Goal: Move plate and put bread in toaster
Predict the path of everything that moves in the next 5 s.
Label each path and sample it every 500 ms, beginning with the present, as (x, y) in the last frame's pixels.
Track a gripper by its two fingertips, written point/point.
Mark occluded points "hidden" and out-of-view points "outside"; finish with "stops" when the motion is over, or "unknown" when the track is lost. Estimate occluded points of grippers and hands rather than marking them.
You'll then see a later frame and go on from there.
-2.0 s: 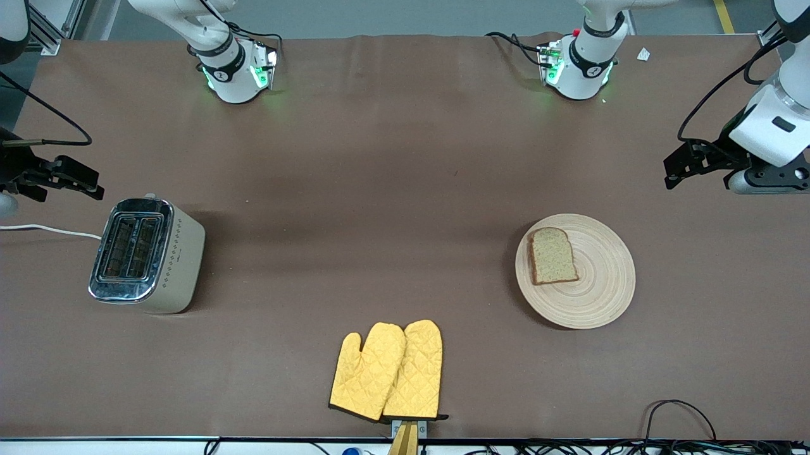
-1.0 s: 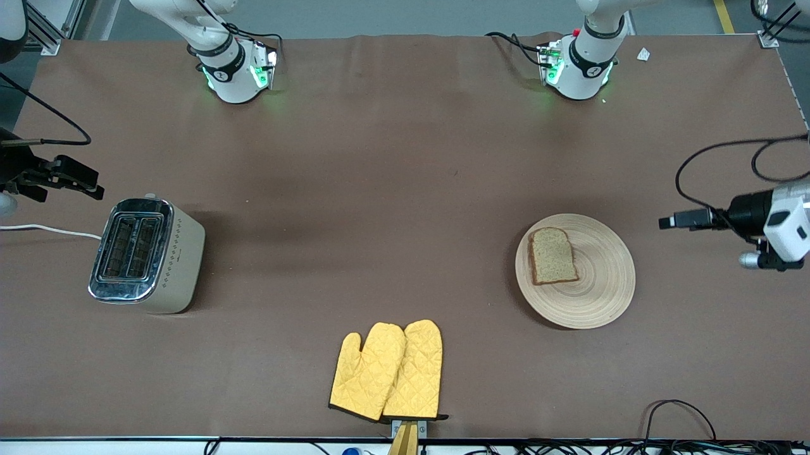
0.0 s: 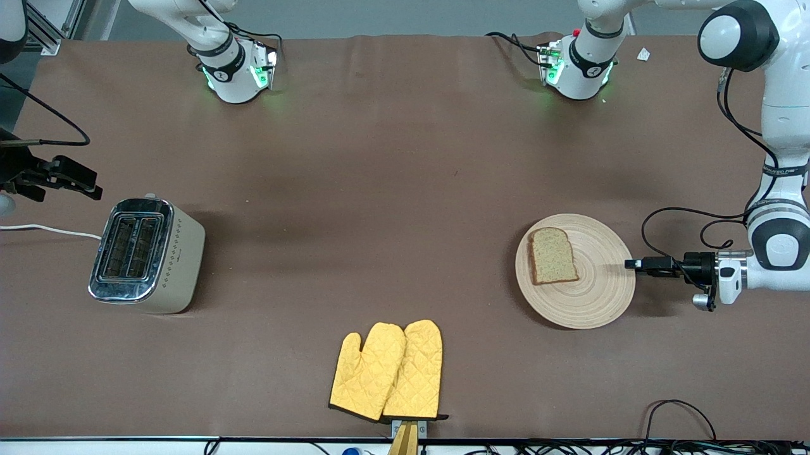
round wooden plate: (575, 270) (574, 270) (505, 262) (414, 251) (322, 240) stops
slice of bread: (553, 257) (550, 258) (483, 250) (393, 239) (303, 228) stops
robot's left gripper: (626, 265)/(631, 269) (627, 268)/(628, 269) (598, 276)/(598, 277) (473, 277)/(474, 278) (370, 237)/(372, 238) (363, 239)/(367, 240) (406, 264)/(424, 273) (525, 272)/(544, 286) (607, 254)/(649, 279) (660, 198)/(716, 207) (656, 196)/(710, 200)
robot's right gripper: (46, 197)/(99, 196) (52, 198)/(105, 195) (45, 197)/(97, 196) (51, 197)/(102, 195) (48, 197)/(100, 195) (52, 197)/(104, 195) (88, 187)/(136, 189) (184, 190)/(216, 210) (252, 189)/(267, 217) (266, 192)/(280, 219) (277, 189)/(294, 215)

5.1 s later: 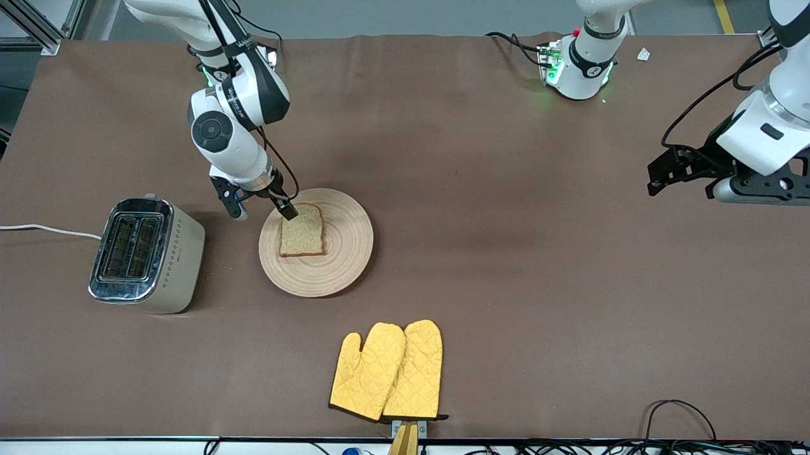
slice of bread: (301, 230) (301, 230) (301, 230) (301, 230) (301, 230) (301, 230) (302, 230) (302, 230) (303, 229) (301, 225) (267, 215)
robot's left gripper: (652, 192)/(705, 195) (652, 186)/(705, 189) (653, 186)/(707, 189) (653, 186)/(707, 188) (657, 186)/(711, 188) (657, 188)/(710, 187) (661, 187)/(715, 186) stops
robot's right gripper: (278, 188)/(294, 214) (289, 188)/(304, 210) (294, 193)/(304, 207) (295, 193)/(303, 205) (294, 193)/(302, 205) (295, 196)/(302, 208) (296, 199)/(303, 210) (300, 205)/(302, 208) (301, 206)/(301, 206) (297, 198)/(297, 198) (252, 191)/(253, 191)

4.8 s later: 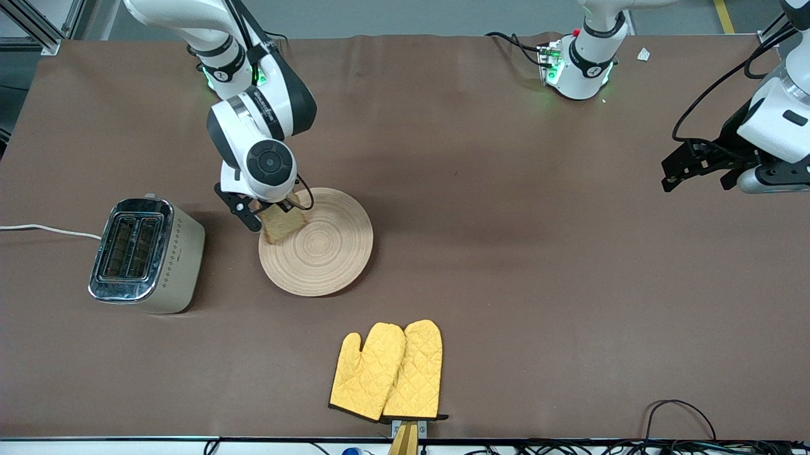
slice of bread: (282, 219) (236, 207) (208, 156) (151, 169) (126, 191) (134, 219) (109, 232) (104, 233) (113, 239) (123, 245) (133, 251)
robot's right gripper: (271, 193)/(271, 194) (227, 173)/(228, 173) (201, 148)/(201, 148) (142, 162)/(142, 162) (103, 190)/(104, 190) (116, 218)/(116, 218) (91, 230)/(92, 230) (85, 231)/(86, 231) (92, 234)/(93, 234) (103, 244)/(103, 244) (90, 247)/(112, 246)

